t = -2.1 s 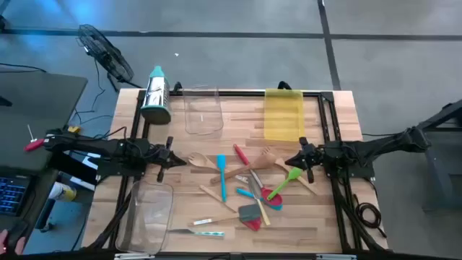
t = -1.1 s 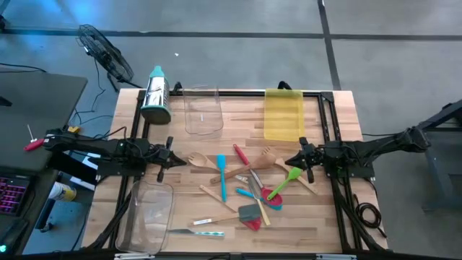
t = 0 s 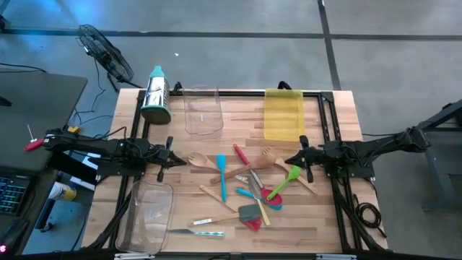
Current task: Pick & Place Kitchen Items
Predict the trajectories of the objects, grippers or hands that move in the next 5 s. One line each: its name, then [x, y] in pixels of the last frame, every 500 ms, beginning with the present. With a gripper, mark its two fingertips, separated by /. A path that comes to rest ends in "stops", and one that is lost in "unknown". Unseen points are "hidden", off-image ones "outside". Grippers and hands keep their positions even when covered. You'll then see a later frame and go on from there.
robot's left gripper: [186, 165]/[186, 165] [186, 165]/[186, 165] [188, 155]/[188, 155] [184, 155]/[181, 162] [190, 166]/[182, 175] [190, 173]/[182, 181] [196, 171]/[190, 180] stops
robot's right gripper: [284, 162]/[284, 162] [285, 162]/[284, 162] [286, 159]/[286, 159] [289, 151]/[288, 145] [265, 177]/[264, 160] [255, 160]/[258, 147] [254, 176]/[255, 164] [252, 166]/[254, 155] [253, 170]/[252, 159] [253, 170]/[253, 159] [256, 168]/[256, 158]

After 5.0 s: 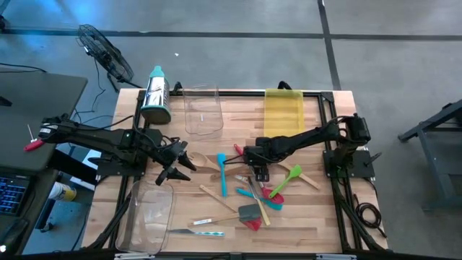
dark wooden spatula: [248, 165] [248, 160] [248, 157] [246, 163] [238, 174] [234, 172] [277, 112] [288, 103] [285, 108] [286, 112] [286, 113]
small blue spatula: [222, 172] [224, 160] [235, 147] stops
robot's right gripper: [256, 168]/[256, 158] [256, 167]/[256, 161] [256, 165]/[256, 164] [254, 174]/[254, 173] [239, 183]/[238, 182] [245, 169]/[245, 168] [287, 113]/[287, 113] [291, 109]/[292, 109] [290, 115]/[290, 114] [289, 117]/[290, 117] [289, 119]/[289, 119]

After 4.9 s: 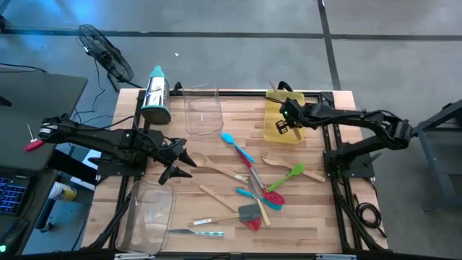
robot's right gripper: [289, 119]/[290, 119] [286, 121]/[287, 120] [280, 124]/[286, 121] [276, 120]/[284, 115] [270, 157]/[268, 150] [267, 182]/[266, 172] [280, 189]/[278, 178] [285, 183]/[283, 173] [288, 182]/[287, 172] [291, 183]/[289, 173] [289, 175]/[289, 173]

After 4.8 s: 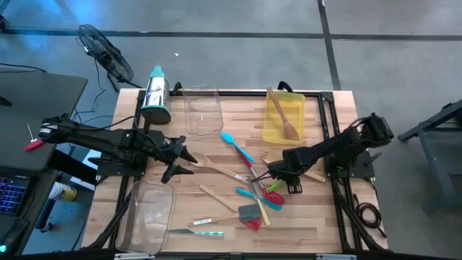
green silicone spatula: [287, 176] [288, 173] [280, 175] [270, 175] [252, 172] [232, 169] [227, 170] [225, 166] [225, 161] stops
robot's left gripper: [198, 163]/[194, 173] [198, 163]/[194, 173] [198, 163]/[194, 173] [198, 163]/[194, 173] [197, 163]/[194, 174] [199, 164]/[194, 174] [205, 158]/[200, 171] [215, 161]/[210, 174] [213, 159]/[208, 172] [215, 155]/[211, 168] [219, 156]/[216, 165]
robot's right gripper: [290, 179]/[289, 173] [290, 174]/[290, 173] [286, 177]/[286, 176] [274, 177]/[274, 177] [252, 175]/[252, 174] [224, 171]/[224, 171] [217, 173]/[217, 173] [215, 168]/[215, 167] [215, 163]/[215, 163] stops

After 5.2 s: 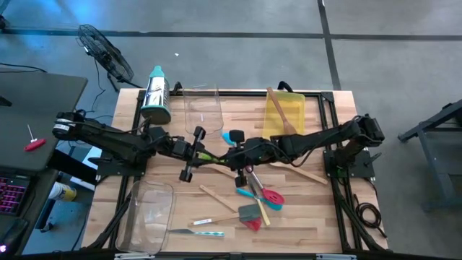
green silicone spatula: [224, 158] [220, 156] [200, 118] [196, 89] [197, 92] [198, 100] [199, 108] [199, 113] [203, 117] stops
robot's left gripper: [218, 160]/[218, 162] [218, 156]/[218, 157] [204, 113]/[204, 114] [202, 77]/[202, 78] [207, 81]/[208, 82] [208, 95]/[209, 95] [208, 100]/[209, 100] [209, 105]/[209, 106] [205, 100]/[208, 103] [205, 94]/[208, 98] [200, 122]/[201, 126]
robot's right gripper: [216, 163]/[216, 161] [220, 159]/[220, 151] [230, 158]/[232, 151] [231, 160]/[233, 152] [234, 161]/[236, 153] [236, 162]/[238, 154] [235, 162]/[237, 154] [235, 161]/[237, 154] [235, 161]/[237, 154] [238, 168]/[239, 161] [251, 193]/[250, 186]

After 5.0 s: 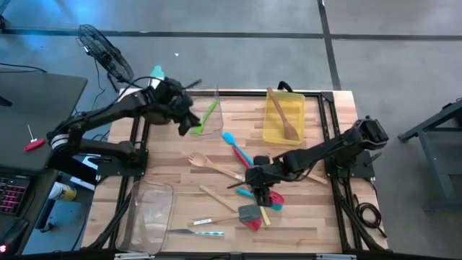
red slotted spoon: [258, 178] [258, 178] [258, 178] [258, 179] [258, 178] [257, 175] [257, 165] [263, 138] [270, 106] [276, 96] [280, 100]
robot's left gripper: [200, 122]/[201, 126] [200, 142]/[200, 147] [200, 141]/[200, 147] [200, 141]/[200, 146] [200, 141]/[200, 146] [200, 140]/[200, 145] [199, 140]/[199, 146] [197, 141]/[198, 147] [197, 141]/[198, 147] [195, 145]/[195, 151] [195, 146]/[195, 151]
robot's right gripper: [251, 193]/[250, 186] [260, 205]/[260, 198] [270, 207]/[272, 200] [273, 202]/[274, 196] [281, 199]/[281, 198] [278, 194]/[278, 193] [277, 188]/[278, 187] [282, 168]/[283, 168] [280, 137]/[281, 137] [286, 121]/[287, 120] [285, 123]/[286, 122]

